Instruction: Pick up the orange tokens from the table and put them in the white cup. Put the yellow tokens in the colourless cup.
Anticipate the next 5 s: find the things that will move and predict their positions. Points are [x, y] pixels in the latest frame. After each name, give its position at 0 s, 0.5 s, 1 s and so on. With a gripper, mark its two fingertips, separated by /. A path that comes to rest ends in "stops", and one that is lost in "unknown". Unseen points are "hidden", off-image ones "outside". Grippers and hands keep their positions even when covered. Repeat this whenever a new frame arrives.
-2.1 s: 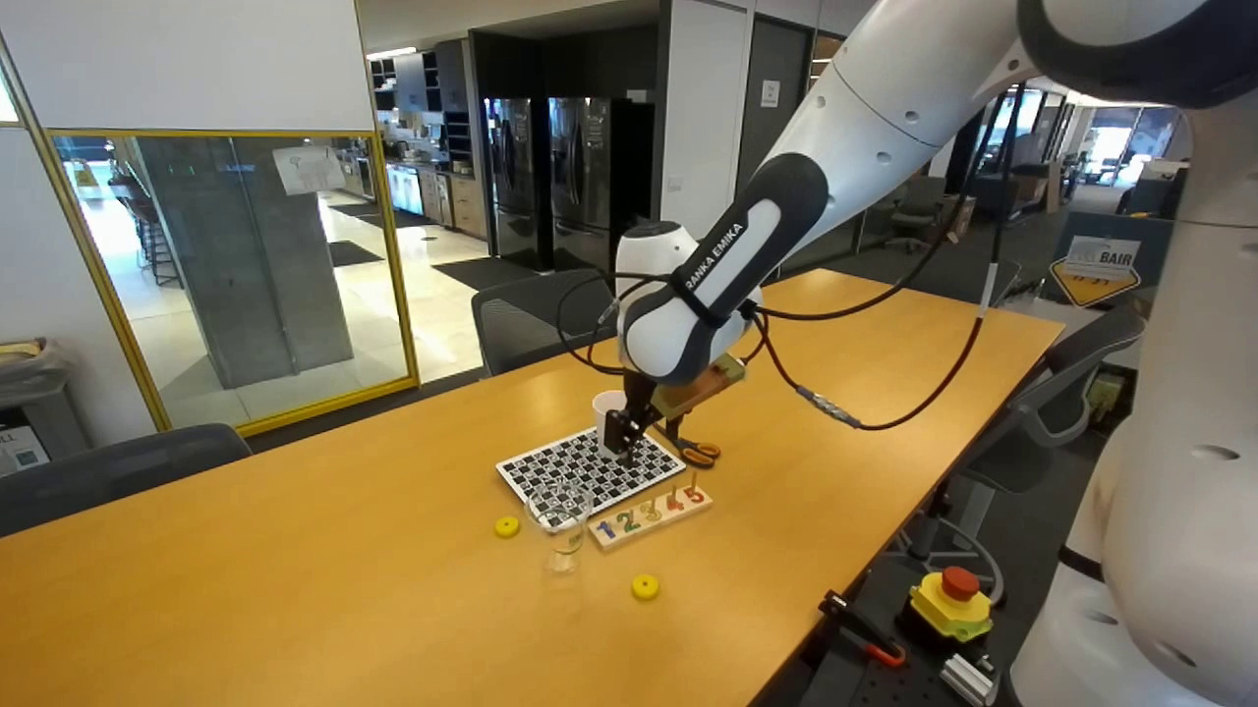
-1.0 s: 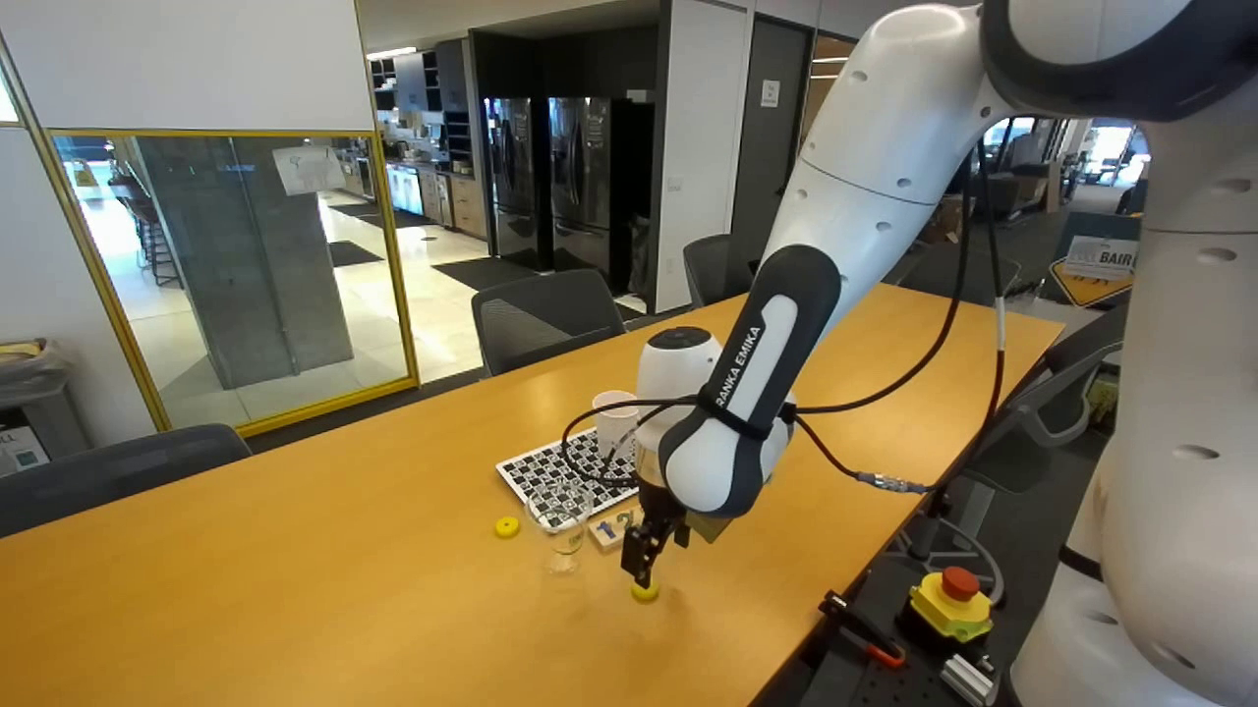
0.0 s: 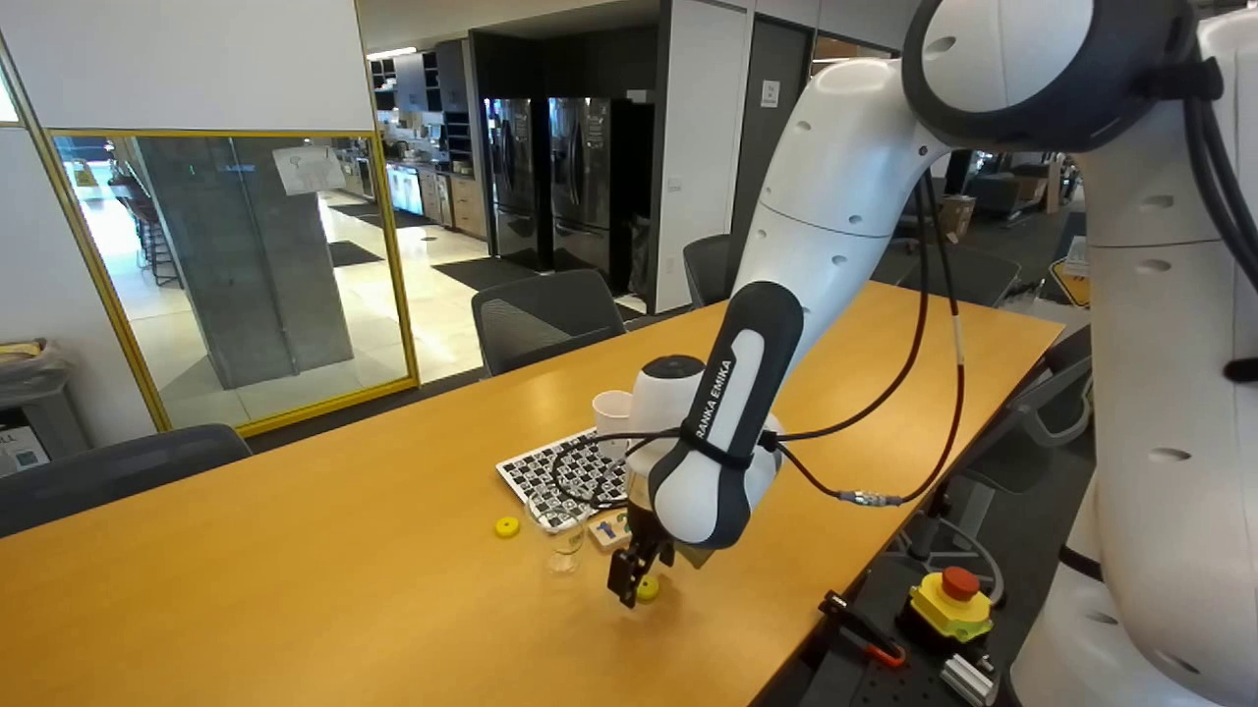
yellow ring token: [645, 587] [645, 587] [645, 577] [623, 490] [582, 468] [571, 474] [568, 493] [568, 518] [568, 544] [568, 554] [568, 554]
gripper: [663, 564]/[628, 603] [656, 576]/[629, 605] [651, 577]/[635, 594] [629, 483]/[613, 498] [588, 456]/[571, 469] [574, 477]/[558, 490] [582, 471]/[556, 492] [574, 454]/[538, 481] [543, 455]/[509, 487] [525, 497]/[497, 534] [518, 509]/[493, 547]

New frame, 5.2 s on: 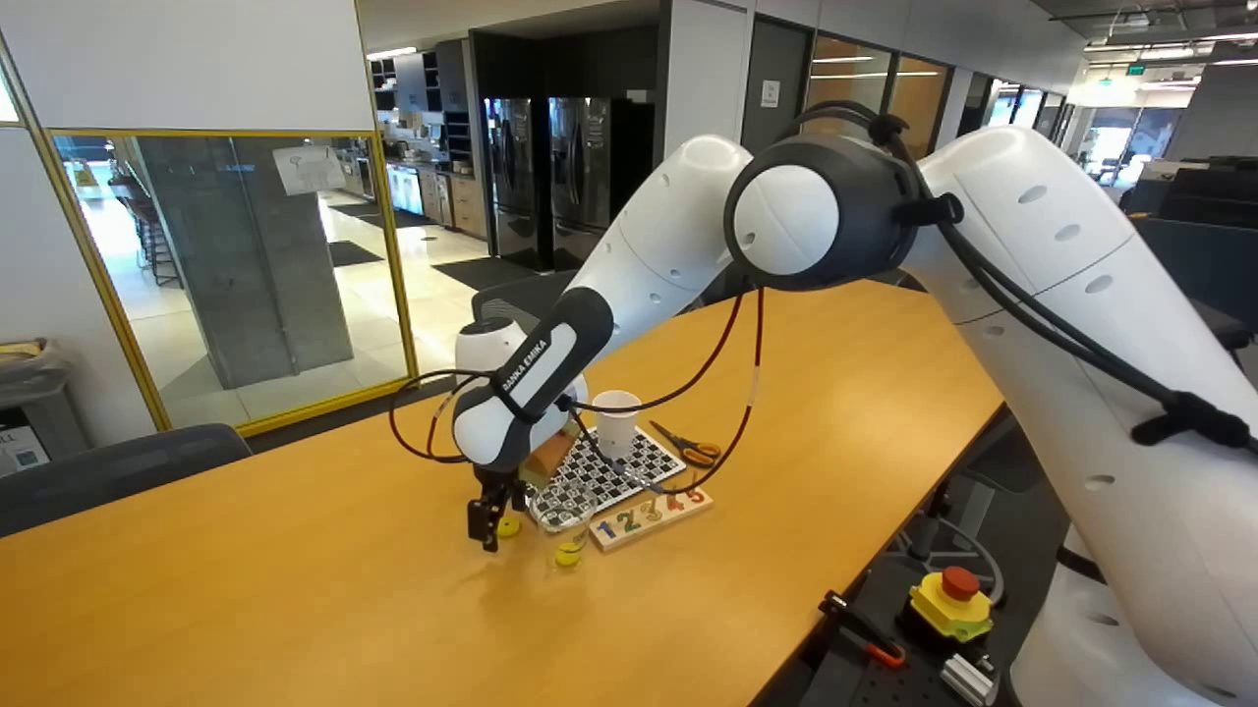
yellow ring token: [507, 526] [507, 526] [502, 509] [499, 488] [530, 458] [555, 477] [570, 498] [568, 528] [564, 554] stops
gripper: [518, 510]/[493, 548] [515, 515]/[493, 548] [510, 524]/[498, 541] [504, 485]/[492, 501] [538, 452]/[526, 466] [562, 474]/[551, 487] [575, 495]/[564, 507] [581, 485]/[563, 507] [617, 411]/[589, 441] [691, 369]/[652, 398] [777, 352]/[733, 381]

